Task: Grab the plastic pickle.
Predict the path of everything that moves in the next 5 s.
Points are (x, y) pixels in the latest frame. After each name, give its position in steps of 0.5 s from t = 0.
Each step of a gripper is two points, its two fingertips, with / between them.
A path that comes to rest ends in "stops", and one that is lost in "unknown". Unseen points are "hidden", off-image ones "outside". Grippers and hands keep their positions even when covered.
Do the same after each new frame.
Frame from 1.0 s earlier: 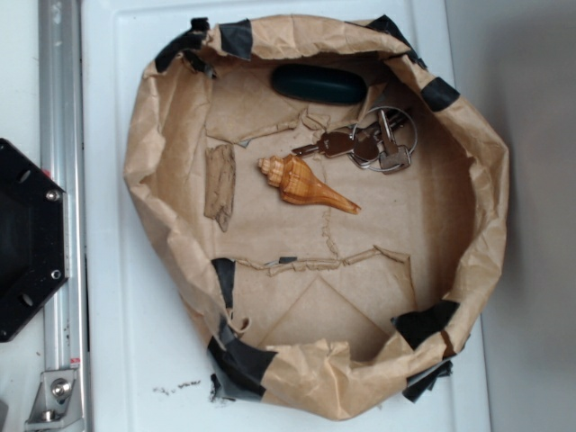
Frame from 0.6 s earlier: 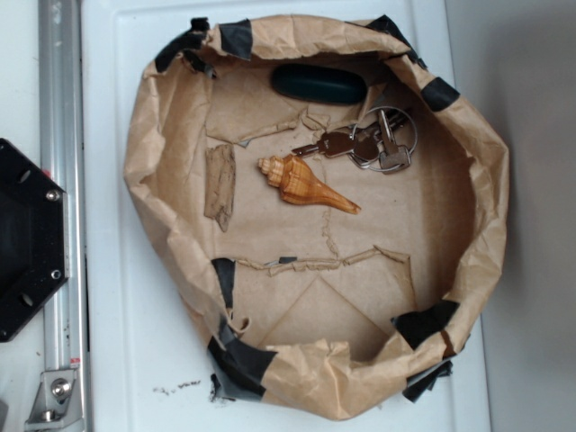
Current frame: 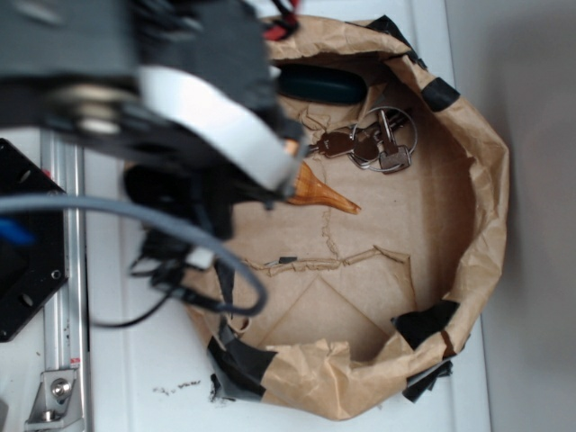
orange spiral seashell: (303, 185) (303, 185) (303, 185) (303, 185) (303, 185) (303, 185) (303, 185) (310, 191) (316, 198) stops
black robot gripper: (220, 166)/(236, 85) (297, 147)/(314, 76) (326, 101)/(342, 40) (327, 98)/(343, 37) (314, 117)/(330, 54) (296, 138)/(313, 73) (306, 115)/(323, 52) (312, 113)/(328, 55) (319, 110)/(333, 58) (306, 115)/(317, 76) (285, 134)/(296, 91)

